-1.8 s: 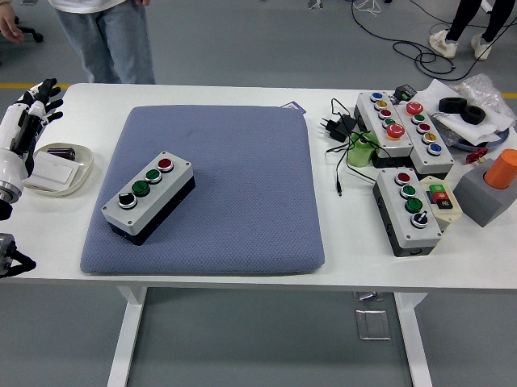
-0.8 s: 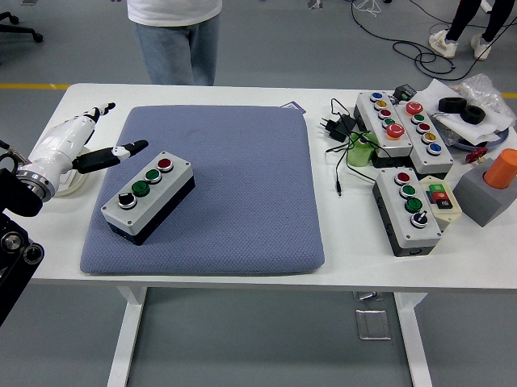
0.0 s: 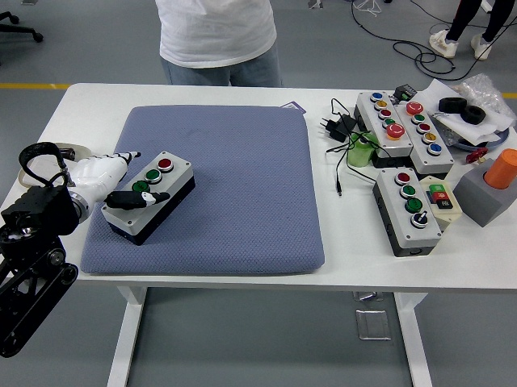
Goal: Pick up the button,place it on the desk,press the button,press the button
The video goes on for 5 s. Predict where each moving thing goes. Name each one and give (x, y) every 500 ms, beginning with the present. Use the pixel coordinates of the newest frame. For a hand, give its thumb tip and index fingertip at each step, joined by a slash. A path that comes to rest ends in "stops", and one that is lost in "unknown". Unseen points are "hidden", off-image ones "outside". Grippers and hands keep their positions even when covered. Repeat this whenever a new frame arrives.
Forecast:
grey push-button control box: (149, 198) (149, 198) (153, 200) (169, 200) (198, 201) (220, 208) (223, 210) (214, 198) (216, 198) (218, 202) (218, 202)
white five-fingered robot hand: (168, 196)/(140, 154) (173, 205)/(144, 164) (180, 209)/(151, 167) (193, 207)/(169, 168) (217, 207)/(199, 170) (236, 219)/(227, 176) (238, 223)/(236, 178) (230, 211)/(226, 166) (222, 210)/(224, 168) (214, 197)/(235, 149) (210, 177)/(238, 129)

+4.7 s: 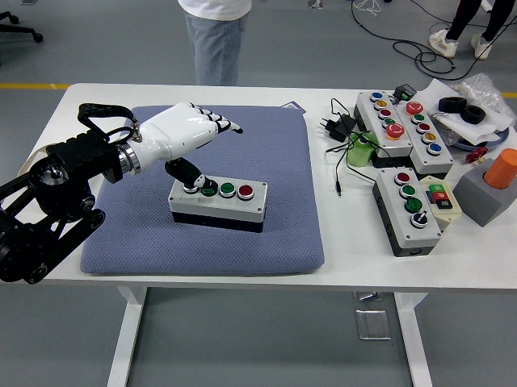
white five-fingered robot hand: (212, 185)/(242, 131) (209, 171)/(236, 127) (203, 188)/(229, 163) (209, 194)/(232, 181) (208, 198)/(231, 184) (203, 203)/(227, 185) (212, 190)/(237, 168) (226, 203)/(246, 188) (221, 205)/(243, 191) (221, 208)/(242, 187) (234, 209)/(245, 163)

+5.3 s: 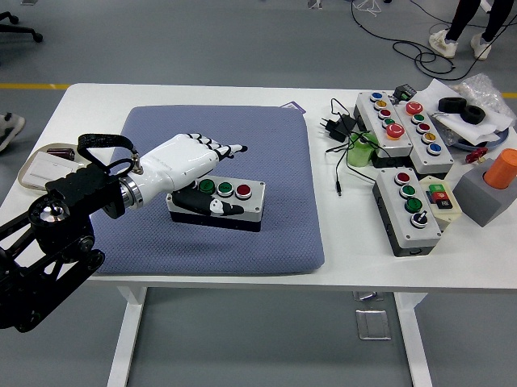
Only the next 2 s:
white five-fingered robot hand: (242, 210)/(246, 148) (244, 183)/(238, 119) (204, 137)/(192, 86) (63, 87)/(62, 44) (1, 95)/(8, 53)

